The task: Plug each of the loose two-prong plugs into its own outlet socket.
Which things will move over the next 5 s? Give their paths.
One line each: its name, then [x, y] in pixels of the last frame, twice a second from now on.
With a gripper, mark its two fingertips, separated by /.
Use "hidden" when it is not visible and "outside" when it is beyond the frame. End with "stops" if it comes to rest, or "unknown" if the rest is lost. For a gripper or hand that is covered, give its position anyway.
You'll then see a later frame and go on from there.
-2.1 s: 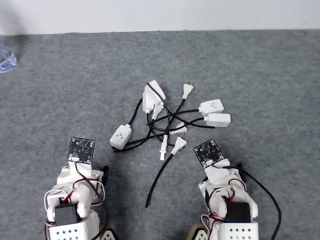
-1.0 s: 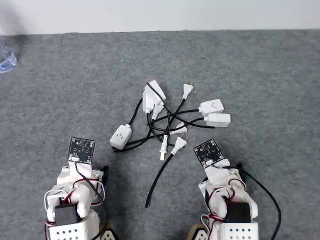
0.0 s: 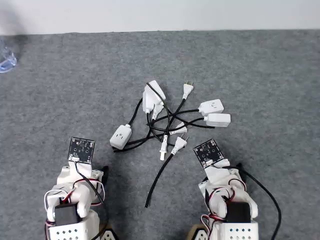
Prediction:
left gripper: [81, 165]/[106, 166] [81, 165]/[106, 166] [81, 165]/[106, 166] [81, 165]/[106, 166] [81, 165]/[106, 166] [81, 165]/[106, 166] [80, 162]/[106, 163] [69, 149]/[96, 148] [35, 137]/[65, 130] [18, 121]/[59, 113] [15, 128]/[65, 121]
right gripper: [204, 179]/[239, 164] [204, 179]/[239, 164] [204, 179]/[239, 164] [204, 179]/[239, 164] [204, 179]/[239, 164] [204, 179]/[239, 164] [204, 179]/[239, 163] [202, 178]/[237, 162] [206, 166]/[242, 151] [229, 127]/[278, 127] [256, 123]/[319, 143]

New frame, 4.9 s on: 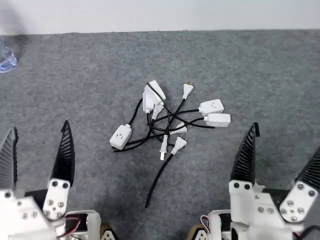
white socket with black cord: [126, 128] [126, 128] [126, 128] [126, 128] [126, 128] [126, 128] [126, 128] [126, 128] [126, 128] [125, 127] [62, 103]
left gripper: [14, 127]/[67, 120] [18, 130]/[58, 124] [12, 121]/[59, 113] [38, 127]/[78, 125] [25, 65]/[76, 70] [108, 83]/[137, 89] [106, 121]/[130, 132] [108, 130]/[130, 142] [112, 137]/[131, 153] [114, 134]/[126, 143] [44, 121]/[54, 131]
right gripper: [255, 122]/[319, 143] [260, 124]/[319, 143] [313, 156]/[319, 205] [314, 163]/[319, 212] [319, 171]/[319, 225] [298, 115]/[319, 137] [234, 127]/[273, 135] [229, 133]/[265, 139] [224, 133]/[260, 138] stops

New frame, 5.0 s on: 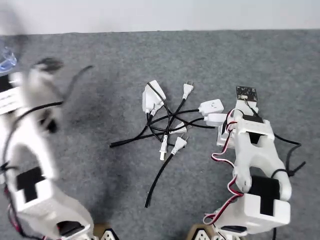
white socket with black cord: [62, 103] [12, 116] [14, 139] [22, 143] [22, 149] stops
white two-prong plug with black cord: [164, 124] [164, 124] [164, 124] [164, 124] [164, 124] [164, 124] [164, 124] [163, 124] [155, 125] [141, 123] [143, 116]
left gripper: [44, 121]/[54, 131] outside outside [27, 145]/[44, 153] [83, 111]/[102, 116] [128, 95]/[149, 98] [146, 98]/[166, 100] [152, 105]/[169, 108] [154, 106]/[161, 108] [142, 102]/[146, 104] [146, 94]/[150, 96]
right gripper: [224, 133]/[260, 138] [224, 133]/[260, 138] [223, 133]/[259, 138] [221, 134]/[257, 137] [220, 134]/[255, 136] [219, 134]/[253, 136] stops

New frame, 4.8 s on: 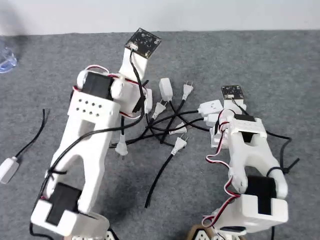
white two-prong plug with black cord: [127, 121] [167, 109] [165, 123] [164, 138] [162, 152] [162, 155] [164, 147] [160, 140] [146, 138] [140, 133] [145, 135]
left gripper: [128, 97]/[132, 100] [173, 89]/[177, 91] [173, 104]/[177, 107] [174, 119]/[177, 122] [170, 133]/[173, 136] [166, 133]/[169, 136] [162, 128]/[166, 130] [151, 123]/[156, 125] [134, 116]/[139, 115] [128, 112]/[134, 111] [130, 114]/[138, 113]
right gripper: [217, 134]/[251, 136] [217, 134]/[251, 136] [215, 133]/[253, 123] [213, 131]/[254, 111] [205, 142]/[246, 116] [211, 146]/[259, 124] [214, 137]/[259, 123] [194, 139]/[232, 123] [164, 158]/[198, 124] [160, 165]/[187, 128] [164, 164]/[192, 124]

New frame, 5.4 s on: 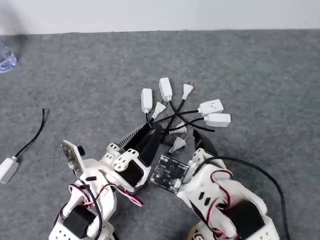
white two-prong plug with black cord: [169, 156] [172, 156] [174, 156] [176, 156] [176, 156] [176, 156] [177, 157] [186, 161] [188, 158] [189, 156] [190, 155]
white two-prong plug with black cord: [166, 165] [164, 165] [163, 164] [162, 164] [162, 164] [162, 163] [164, 160] [185, 157] [235, 139] [286, 121] [301, 131]
white socket with black cord: [198, 121] [198, 121] [198, 121] [198, 121] [198, 121] [200, 123] [206, 127] [223, 132] [249, 131] [275, 130] [286, 129]
left gripper: [149, 123]/[161, 125] [113, 128]/[129, 127] [77, 134]/[98, 129] [58, 137]/[79, 131] [62, 135]/[79, 131] [66, 133]/[79, 131] [66, 133]/[79, 131] [66, 133]/[79, 131] [68, 133]/[81, 131] stops
right gripper: [170, 167]/[194, 129] [179, 160]/[204, 130] [187, 153]/[214, 131] [185, 153]/[209, 132] [175, 159]/[191, 134] [178, 155]/[187, 137] [183, 154]/[187, 145] [204, 159]/[207, 152] [252, 150]/[254, 144] [299, 141]/[301, 135] outside

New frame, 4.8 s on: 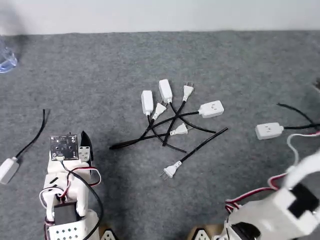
white two-prong plug with black cord: [310, 121] [289, 145] [275, 152] [275, 150] [274, 147] [274, 145] [277, 141] [280, 138] [281, 134] [280, 131] [266, 133]
right gripper: outside [298, 167]/[302, 164] [281, 171]/[287, 169] [279, 166]/[285, 163] [278, 160]/[283, 158] [276, 155]/[282, 153] [274, 151]/[280, 150] [277, 148]/[283, 149] [278, 144]/[284, 145] [276, 141]/[282, 142] [262, 141]/[269, 142]

